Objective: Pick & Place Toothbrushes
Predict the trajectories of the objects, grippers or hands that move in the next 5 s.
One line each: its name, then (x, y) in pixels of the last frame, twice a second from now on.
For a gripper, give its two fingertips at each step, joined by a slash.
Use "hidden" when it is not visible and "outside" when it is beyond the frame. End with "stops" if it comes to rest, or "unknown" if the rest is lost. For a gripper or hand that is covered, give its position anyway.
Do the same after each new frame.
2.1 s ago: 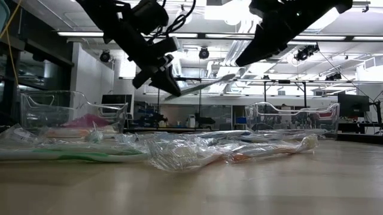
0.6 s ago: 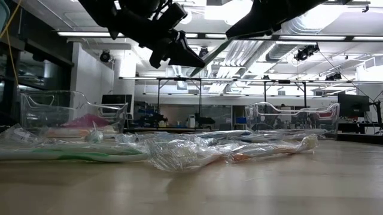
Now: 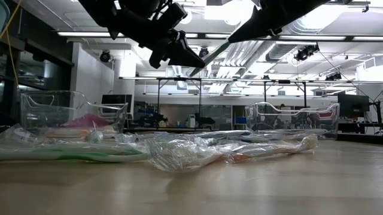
grey-green toothbrush: (221, 48) (235, 49) (257, 42) (301, 15) hidden hidden hidden hidden hidden hidden hidden
robot's left gripper: (202, 65)/(202, 66) (187, 79)/(184, 86) (177, 80)/(175, 86) (175, 82)/(173, 88) (174, 83)/(171, 90) (174, 84)/(171, 90) stops
robot's right gripper: (229, 41)/(230, 41) (233, 43)/(233, 43) (261, 31)/(261, 32) outside outside outside outside outside outside outside outside

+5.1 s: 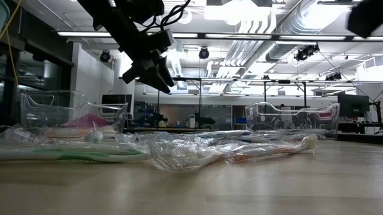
robot's right gripper: outside outside outside outside outside outside outside outside outside (343, 69)/(341, 72) (308, 100)/(312, 95)

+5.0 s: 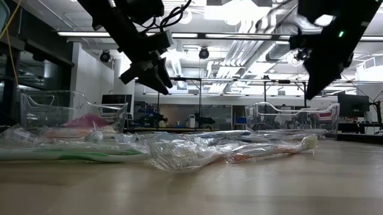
wrapped dark and white toothbrush: (274, 136) (274, 136) (274, 136) (274, 136) (274, 136) (273, 135) (266, 129) (244, 101) (236, 69) (235, 57) (256, 71)
robot's right gripper: (308, 100)/(312, 95) (287, 112)/(295, 108) (298, 135)/(308, 132) (293, 138)/(303, 135) (296, 138)/(304, 136) (300, 138)/(301, 137) (293, 137)/(293, 137) (272, 108)/(272, 108) (269, 77)/(269, 77) (264, 76)/(264, 76) (284, 83)/(284, 83)

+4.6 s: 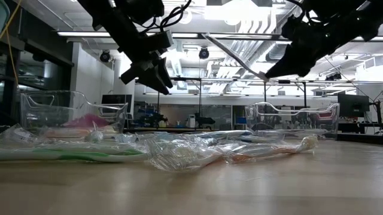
wrapped dark and white toothbrush: (236, 57) (261, 74) (271, 79) (281, 102) (286, 117) (287, 129) (289, 131) stops
robot's left gripper: (171, 87)/(167, 93) (171, 87)/(167, 93) (170, 87)/(167, 93) (170, 87)/(167, 93) (170, 87)/(167, 93) (170, 87)/(167, 93) (170, 87)/(167, 93) (166, 101)/(159, 107) (171, 119)/(162, 123) (172, 125)/(163, 129) (171, 135)/(163, 139)
robot's right gripper: (266, 76)/(266, 76) (288, 82)/(288, 82) (300, 84)/(300, 84) (309, 103)/(309, 103) (310, 114)/(310, 114) (310, 112)/(313, 108) (293, 97)/(298, 94) (271, 82)/(273, 84) (270, 79)/(271, 81) (269, 82)/(270, 83) (265, 88)/(266, 89)

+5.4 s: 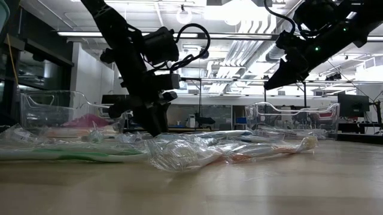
wrapped purple toothbrush: (175, 138) (186, 133) (201, 117) (206, 112) (207, 111) (208, 110) (209, 109) (212, 108) (227, 104) (256, 100) (285, 96)
wrapped green and white toothbrush: (84, 154) (76, 163) stops
toothbrush in crinkled clear wrapper: (187, 153) (200, 156) stops
robot's left gripper: (166, 137)/(162, 140) (164, 134)/(164, 134) (183, 117)/(182, 117) (186, 114)/(186, 115) (186, 114)/(186, 115) (189, 112)/(189, 112) (190, 112)/(190, 112) (189, 113)/(187, 115) (182, 110)/(178, 116) stops
robot's right gripper: (264, 88)/(266, 89) (261, 83)/(262, 85) (261, 83)/(260, 86) (246, 95)/(244, 94) (234, 107)/(233, 104) (235, 110)/(234, 107) (233, 107)/(233, 105) (234, 107)/(234, 106) (247, 90)/(247, 90) (277, 82)/(278, 82) (295, 92)/(296, 91)

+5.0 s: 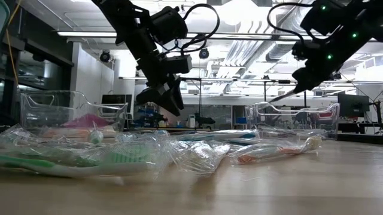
wrapped purple toothbrush: (285, 96) (282, 103) (288, 110) (288, 126) (287, 130) stops
robot's left gripper: (181, 108)/(178, 114) (182, 109)/(178, 114) (181, 109)/(178, 115) (181, 109)/(178, 115) (174, 113)/(170, 119) (154, 119)/(149, 125) (144, 127)/(142, 129) (138, 132)/(135, 136) (134, 131)/(130, 137) (138, 122)/(136, 128) (125, 131)/(122, 137)
robot's right gripper: (295, 92)/(296, 91) (294, 97)/(295, 97) (298, 100)/(300, 101) (295, 95)/(302, 96) (277, 87)/(281, 90) (270, 81)/(273, 84) stops

